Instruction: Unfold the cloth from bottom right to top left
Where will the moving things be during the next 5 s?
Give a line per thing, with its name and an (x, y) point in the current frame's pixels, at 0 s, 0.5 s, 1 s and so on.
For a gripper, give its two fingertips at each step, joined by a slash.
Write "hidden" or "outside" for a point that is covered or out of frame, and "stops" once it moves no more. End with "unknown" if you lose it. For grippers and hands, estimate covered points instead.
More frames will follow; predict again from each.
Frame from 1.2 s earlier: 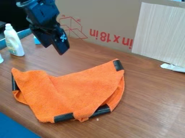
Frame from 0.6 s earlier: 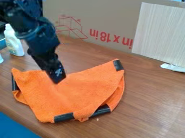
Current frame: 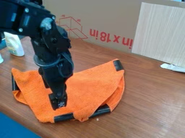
orange cloth with black taped corners: (72, 92) (72, 92) (72, 92) (72, 91) (72, 91) (72, 89) (73, 85) (74, 79) (74, 74) (73, 70) (71, 68)
black robot gripper: (57, 109)/(48, 87) (51, 121)/(46, 98) (52, 128)/(49, 109) (55, 121)/(53, 108) (59, 113)/(57, 107) (63, 91)/(61, 88) (66, 63)/(65, 60) (67, 43)/(65, 41) (64, 35)/(62, 33) (60, 30)/(58, 29) (55, 25)/(50, 23)

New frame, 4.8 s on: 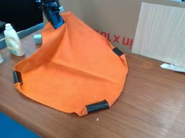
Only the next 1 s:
orange cloth with black taped corners: (72, 68) (70, 69) (71, 72)
black robot gripper: (58, 28)/(55, 26) (53, 22)/(43, 19) (50, 18)/(39, 16)

